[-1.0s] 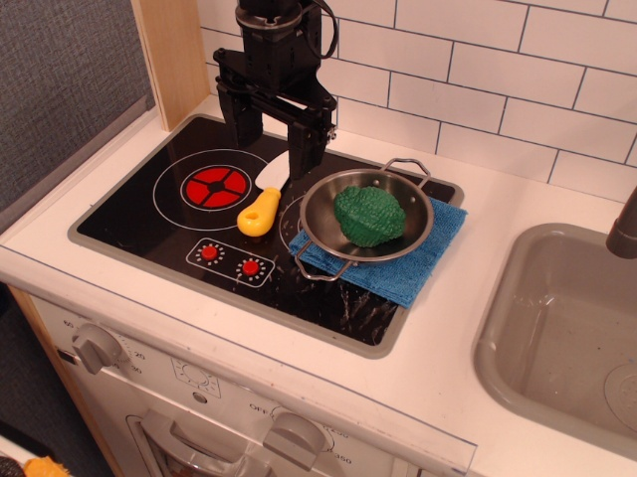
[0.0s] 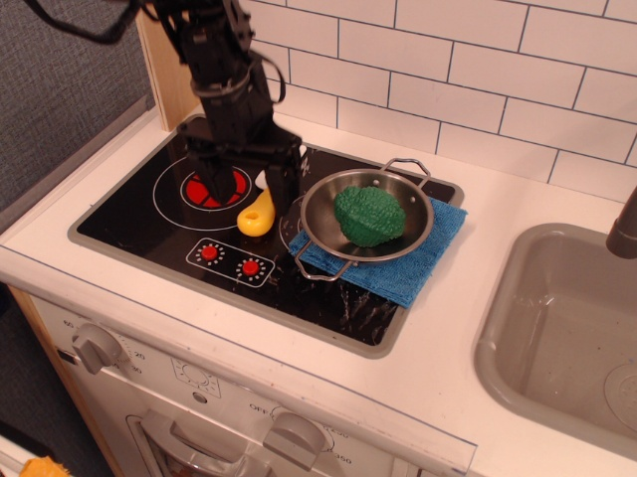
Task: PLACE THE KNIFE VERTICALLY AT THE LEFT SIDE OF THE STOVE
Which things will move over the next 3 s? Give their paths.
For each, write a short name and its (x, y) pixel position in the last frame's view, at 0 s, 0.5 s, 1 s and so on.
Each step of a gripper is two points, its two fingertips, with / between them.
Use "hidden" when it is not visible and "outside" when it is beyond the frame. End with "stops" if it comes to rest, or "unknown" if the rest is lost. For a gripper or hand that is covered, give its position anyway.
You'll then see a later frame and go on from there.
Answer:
yellow-handled toy knife: (268, 195) (268, 195) (270, 197) (229, 121) (197, 121) (189, 146) (187, 156)
black robot gripper: (221, 203)/(286, 210) (233, 217)/(286, 232) (242, 217)/(278, 234) (205, 143)/(227, 154) (173, 142)/(193, 152) (161, 155)/(191, 168) (146, 142)/(192, 164)

